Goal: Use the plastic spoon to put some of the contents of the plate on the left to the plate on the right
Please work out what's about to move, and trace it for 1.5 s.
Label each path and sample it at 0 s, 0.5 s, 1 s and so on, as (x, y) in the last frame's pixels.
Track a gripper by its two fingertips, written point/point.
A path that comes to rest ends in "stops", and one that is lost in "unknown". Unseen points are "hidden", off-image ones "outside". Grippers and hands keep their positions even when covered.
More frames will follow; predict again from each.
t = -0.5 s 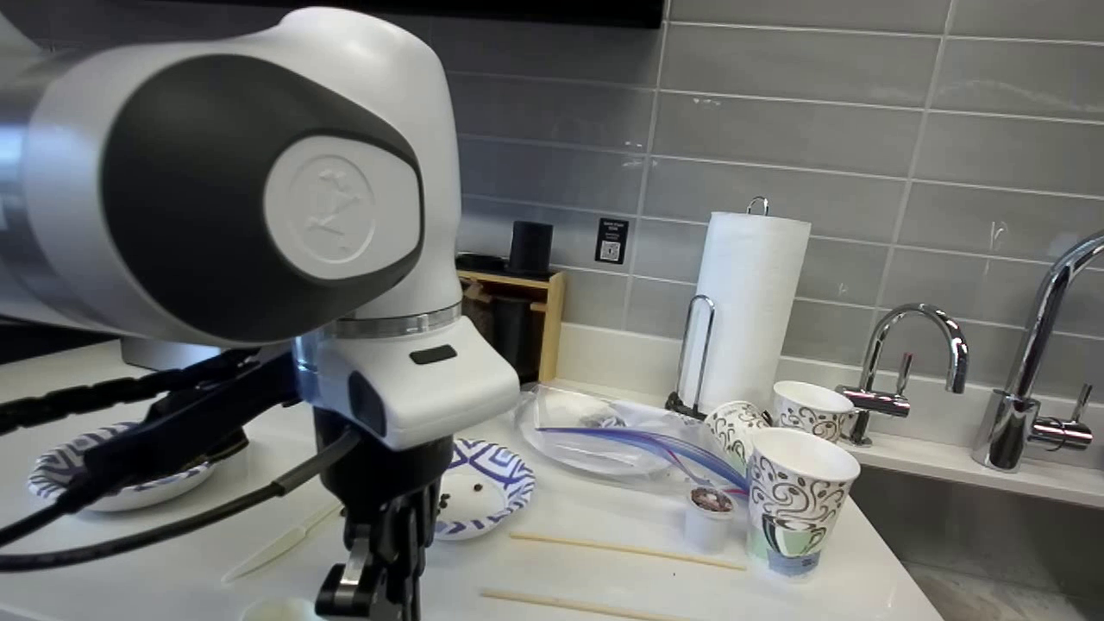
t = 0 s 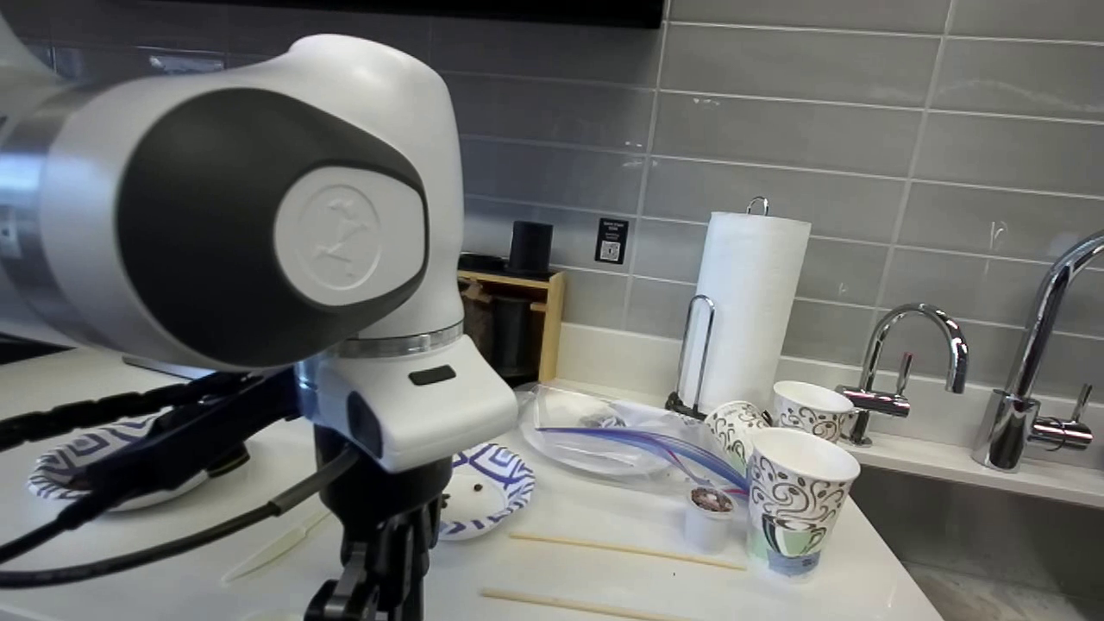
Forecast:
gripper: outside outside/(449, 539) (444, 539)/(420, 459) (387, 513)/(324, 442)

